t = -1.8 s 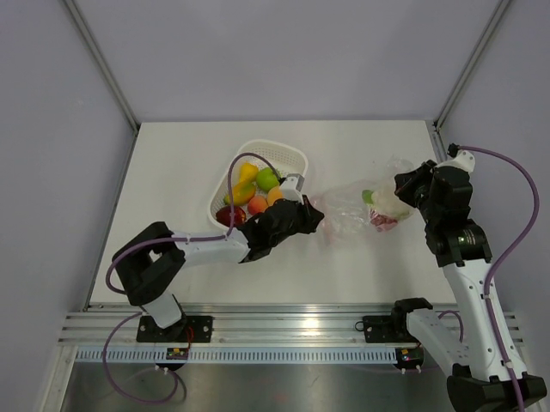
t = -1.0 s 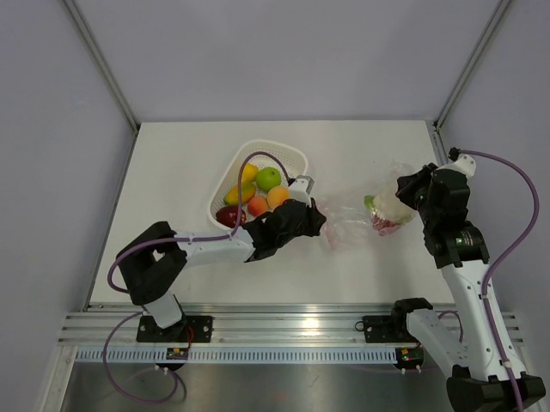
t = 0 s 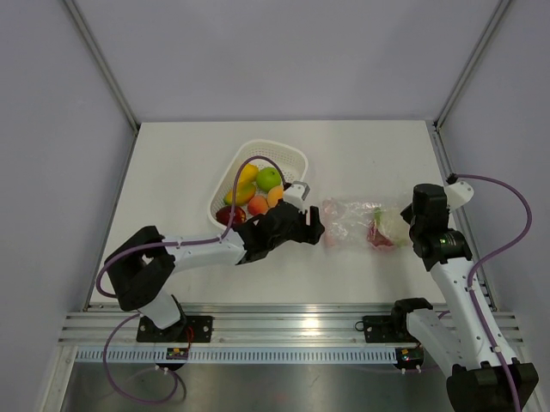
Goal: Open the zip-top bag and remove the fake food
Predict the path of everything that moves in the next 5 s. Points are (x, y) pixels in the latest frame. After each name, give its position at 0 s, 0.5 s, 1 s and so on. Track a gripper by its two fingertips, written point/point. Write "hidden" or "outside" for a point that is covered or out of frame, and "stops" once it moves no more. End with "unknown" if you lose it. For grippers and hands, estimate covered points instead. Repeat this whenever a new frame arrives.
clear zip-top bag: (366, 224) (368, 224) (369, 225) (369, 225) (367, 225) (369, 225) (372, 226) (373, 228) (372, 230) (372, 231) (373, 234)
fake white cauliflower: (393, 227) (394, 227) (395, 227) (395, 228) (395, 229) (396, 232) (397, 236) stops
white perforated basket: (258, 185) (258, 185) (258, 185) (258, 185) (258, 185) (258, 184) (259, 184) (268, 178) (276, 179) stops
green apple: (268, 179) (268, 179) (268, 179) (268, 179) (268, 179) (267, 179) (267, 179) (277, 177) (302, 178) (309, 176) (312, 179)
robot's left gripper: (304, 222)/(323, 227) (313, 230)/(321, 232) (325, 233)/(336, 236) (328, 225)/(340, 227) (330, 224)/(341, 223) (339, 216)/(342, 216) (347, 213)/(349, 213) (350, 225)/(353, 224) (343, 229)/(346, 228) (341, 231)/(345, 230) (347, 242)/(351, 241)
robot's right gripper: (415, 207)/(415, 207) (418, 208)/(418, 208) (417, 210)/(417, 210) (414, 210)/(414, 210) (411, 209)/(413, 211) (410, 205)/(417, 212) (402, 198)/(409, 204) (405, 207)/(413, 215) stops

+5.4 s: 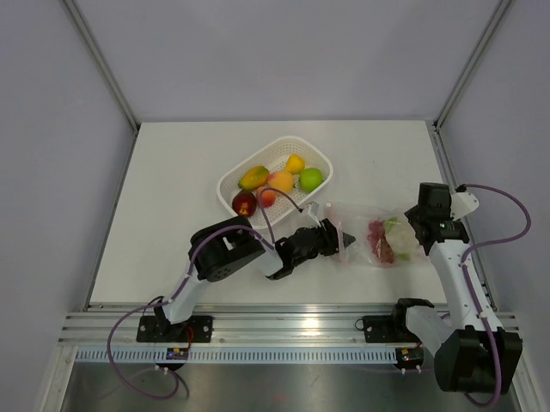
fake red grapes: (380, 241) (376, 239) (368, 237) (367, 238) (369, 239) (368, 239) (367, 238) (360, 239) (357, 238) (355, 238) (354, 233)
fake white cauliflower: (400, 238) (394, 233) (385, 230) stops
robot's left gripper: (348, 239)/(354, 237) (349, 237)/(356, 235) (352, 237)/(361, 235) (357, 246)/(365, 244) (363, 251)/(371, 249) (367, 249)/(376, 248) (365, 249)/(369, 249) (351, 245)/(354, 245) (344, 238)/(347, 237) (341, 242)/(354, 239) (348, 233)/(362, 230)
robot's right gripper: (415, 215)/(424, 225) (404, 216)/(409, 225) (394, 212)/(399, 220) (394, 213)/(398, 220) (395, 215)/(397, 219) (395, 215)/(397, 219) (395, 216)/(397, 219) (398, 219)/(399, 221) stops

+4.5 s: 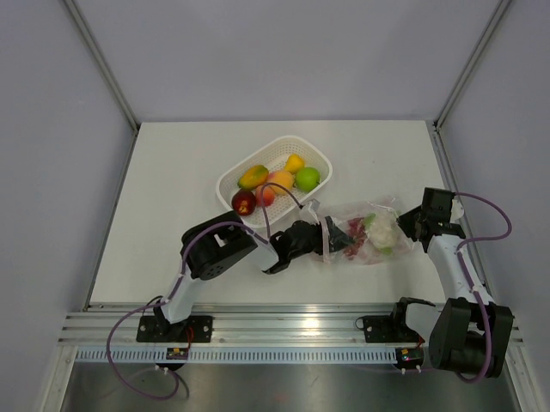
robot's left gripper: (341, 242)/(354, 239) (347, 233)/(362, 230) (351, 233)/(363, 231) (356, 231)/(363, 231) (346, 233)/(350, 232) (334, 237)/(338, 236) (332, 235)/(346, 235) (343, 234)/(357, 234) (353, 232)/(361, 231) (353, 234)/(356, 234) (340, 239)/(342, 239)

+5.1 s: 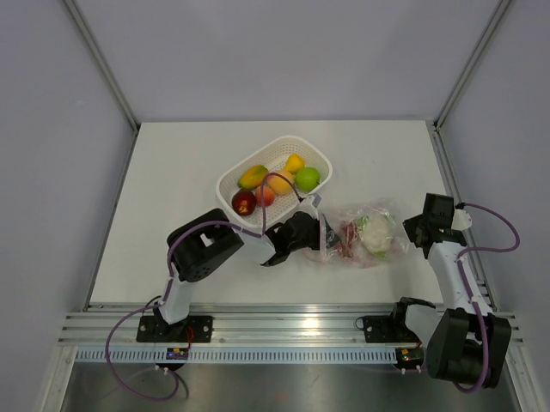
clear zip-top bag: (360, 235) (358, 234) (356, 234) (359, 233) (367, 230) (373, 229) stops
fake red grapes: (347, 239) (342, 239) (343, 238) (344, 237) (345, 234) (343, 232) (342, 230) (336, 219) (316, 202) (292, 186) (277, 206)
fake white cauliflower: (376, 234) (372, 234) (372, 234) (375, 234) (384, 234) (394, 238) stops
robot's left gripper: (339, 238)/(341, 238) (337, 234)/(339, 234) (340, 231)/(342, 231) (340, 231)/(342, 231) (340, 231)/(342, 231) (332, 230)/(334, 230) (331, 226)/(332, 226) (332, 211)/(333, 211) (314, 194)/(316, 193) (283, 173)/(285, 172) (273, 184)/(279, 182)
robot's right gripper: (407, 227)/(407, 227) (400, 217)/(407, 229) (388, 206)/(402, 226) (387, 220)/(387, 220) (404, 223)/(404, 223) (417, 230)/(417, 230) stops

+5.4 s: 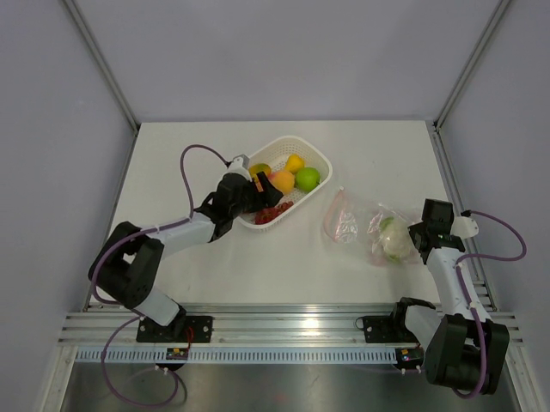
fake white cauliflower: (396, 239) (395, 239) (393, 239) (391, 239) (389, 238) (386, 238) (383, 236) (379, 235) (373, 233) stops
robot's left gripper: (262, 198)/(281, 193) (253, 196)/(274, 192) (291, 219)/(308, 222) (310, 226)/(321, 228) (325, 230)/(334, 230) (343, 235)/(353, 235) (344, 239)/(354, 238) (347, 236)/(357, 235) (338, 238)/(347, 236) (343, 232)/(353, 230) (340, 235)/(350, 234)
robot's right gripper: (417, 234)/(417, 234) (416, 233)/(416, 233) (414, 231)/(414, 231) (412, 229)/(412, 229) (410, 228)/(410, 228) (404, 225)/(404, 225) (401, 224)/(401, 224) (397, 218)/(397, 218) (397, 209)/(397, 209) stops

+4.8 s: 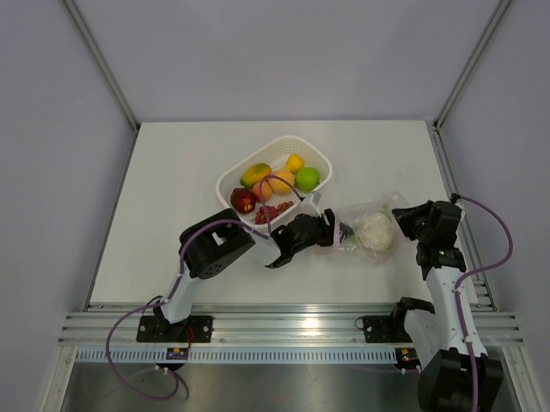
fake white cauliflower: (374, 232) (373, 231) (373, 231) (373, 232) (372, 234) (362, 235) (345, 232) (330, 217) (317, 196) (295, 182) (271, 178)
robot's left gripper: (343, 232)/(354, 230) (341, 233)/(352, 232) (349, 229)/(355, 229) (351, 233)/(352, 233) (347, 234)/(347, 234) (340, 229)/(340, 229) (324, 224)/(324, 224) (314, 211)/(314, 211) (315, 182)/(315, 182) (295, 166)/(295, 166) (268, 156)/(270, 155)
robot's right gripper: (394, 211)/(394, 211) (394, 211)/(394, 211) (394, 212)/(394, 212) (395, 215)/(395, 215) (405, 227)/(405, 227) (414, 232)/(414, 232) stops

